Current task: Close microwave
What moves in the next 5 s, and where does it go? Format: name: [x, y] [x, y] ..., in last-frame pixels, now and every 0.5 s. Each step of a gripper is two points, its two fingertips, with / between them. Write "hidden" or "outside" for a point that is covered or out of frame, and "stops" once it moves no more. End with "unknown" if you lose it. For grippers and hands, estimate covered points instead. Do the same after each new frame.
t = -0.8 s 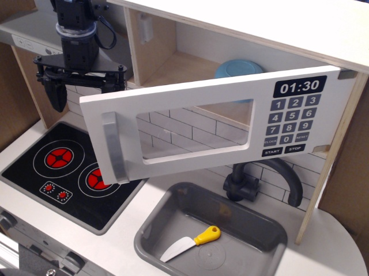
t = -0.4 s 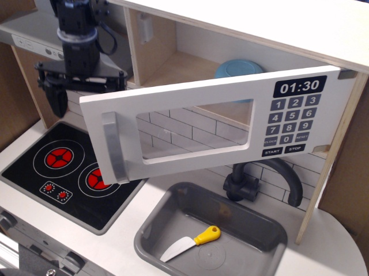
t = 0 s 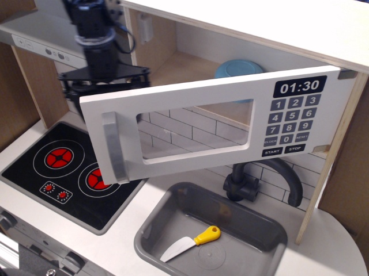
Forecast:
white microwave door: [218, 124] [218, 124] [218, 124] [218, 124] [218, 124] [218, 117] [219, 110] [220, 103] [222, 97] [223, 94] [226, 89]
black robot gripper: [85, 122]/[138, 121] [119, 91]/[174, 93] [142, 67]/[200, 70] [156, 102]/[220, 107] [169, 158]/[228, 162] [173, 146]/[229, 149] [174, 142]/[227, 145] [168, 149]/[222, 153] [163, 156]/[216, 160] [164, 158]/[214, 162] [173, 132]/[219, 135]

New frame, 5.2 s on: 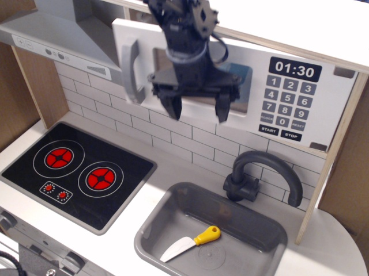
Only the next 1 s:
white microwave door: [227, 86] [231, 80] [232, 79]
black robot gripper: [176, 120]/[222, 122] [179, 114]/[223, 116] [167, 119]/[213, 120]

